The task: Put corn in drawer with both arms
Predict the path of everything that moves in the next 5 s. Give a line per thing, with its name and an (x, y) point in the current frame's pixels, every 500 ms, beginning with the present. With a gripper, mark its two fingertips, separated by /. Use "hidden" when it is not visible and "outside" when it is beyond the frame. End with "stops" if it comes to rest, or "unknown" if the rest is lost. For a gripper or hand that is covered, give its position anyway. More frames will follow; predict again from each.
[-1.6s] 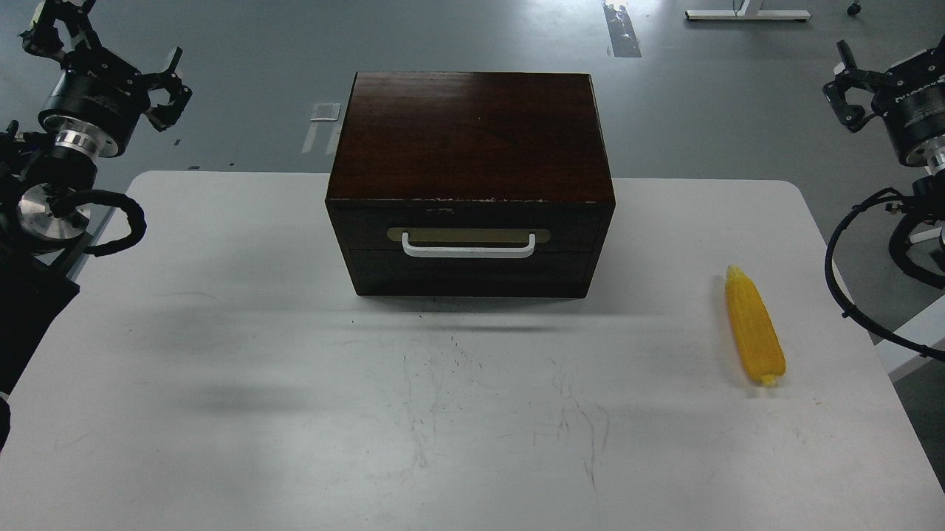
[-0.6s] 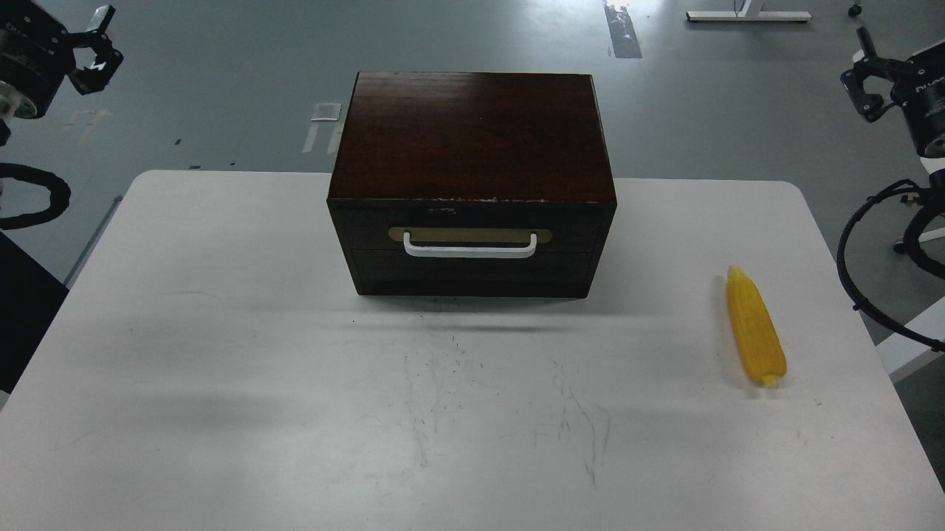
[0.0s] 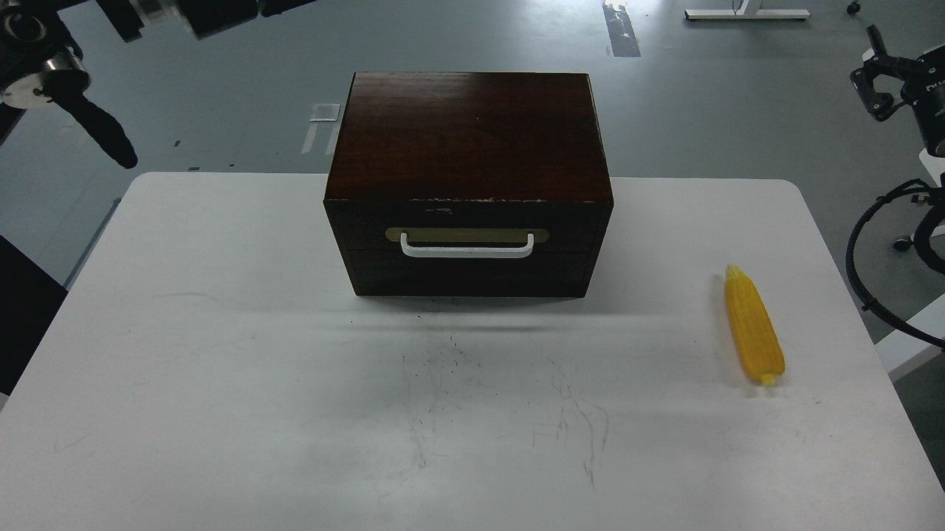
wooden drawer with white handle: (470, 224) (470, 224) (470, 224) (470, 224) (470, 224) (470, 224) (470, 225) (470, 231) (471, 242) (472, 255) (472, 267)
robot's left gripper: outside (551, 178)/(514, 140) (509, 297)/(496, 243) (499, 293)/(488, 243) (490, 297)/(480, 250) (477, 285)/(466, 238) (461, 286)/(451, 245) (468, 295)/(463, 268) (474, 320)/(470, 291) (481, 343)/(479, 313) (492, 365)/(491, 331)
robot's right gripper: outside/(882, 30) outside/(890, 28) outside/(902, 26) outside/(903, 24) outside/(911, 23) outside/(914, 22) outside/(918, 20) outside/(920, 20) outside/(928, 18) outside/(936, 14) outside/(940, 11)

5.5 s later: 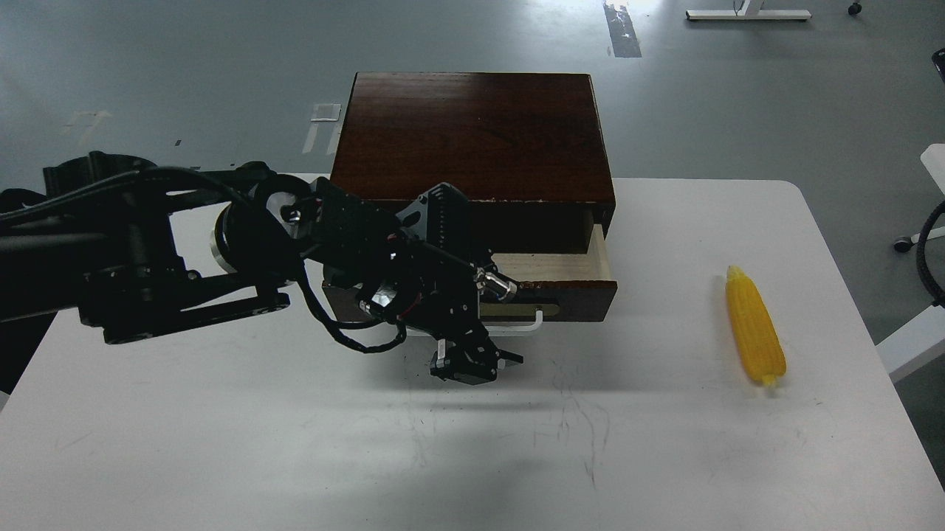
yellow corn cob: (754, 326) (754, 326) (754, 326) (754, 326) (754, 326) (754, 326) (754, 326) (754, 326) (753, 325) (746, 322) (780, 317)
robot's left gripper: (504, 368)/(501, 293) (544, 143)/(504, 117) outside outside outside outside outside outside outside/(177, 1) outside/(164, 4) outside/(142, 0)
robot's right gripper: outside outside outside (836, 162)/(870, 204) (823, 227)/(869, 257) (787, 289)/(833, 317) (751, 315)/(796, 341) (752, 318)/(785, 337) (743, 321)/(770, 335) (748, 321)/(753, 323) (777, 319)/(778, 320)

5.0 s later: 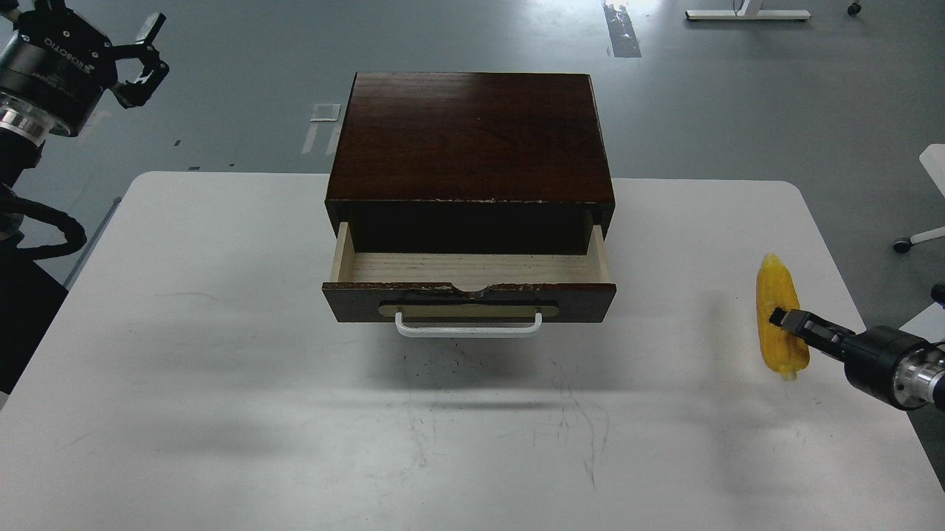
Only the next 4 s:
yellow corn cob: (781, 317) (853, 113) (590, 77) (498, 183) (478, 227) (491, 232) (492, 227) (489, 256) (484, 274)
robot's left gripper: outside/(142, 0) outside outside outside outside outside outside outside outside
robot's right gripper: (779, 319)/(780, 319) (860, 130)/(861, 131) (607, 82)/(609, 80) (516, 206)/(516, 203) (498, 247)/(506, 205) (490, 251)/(505, 189) outside outside outside

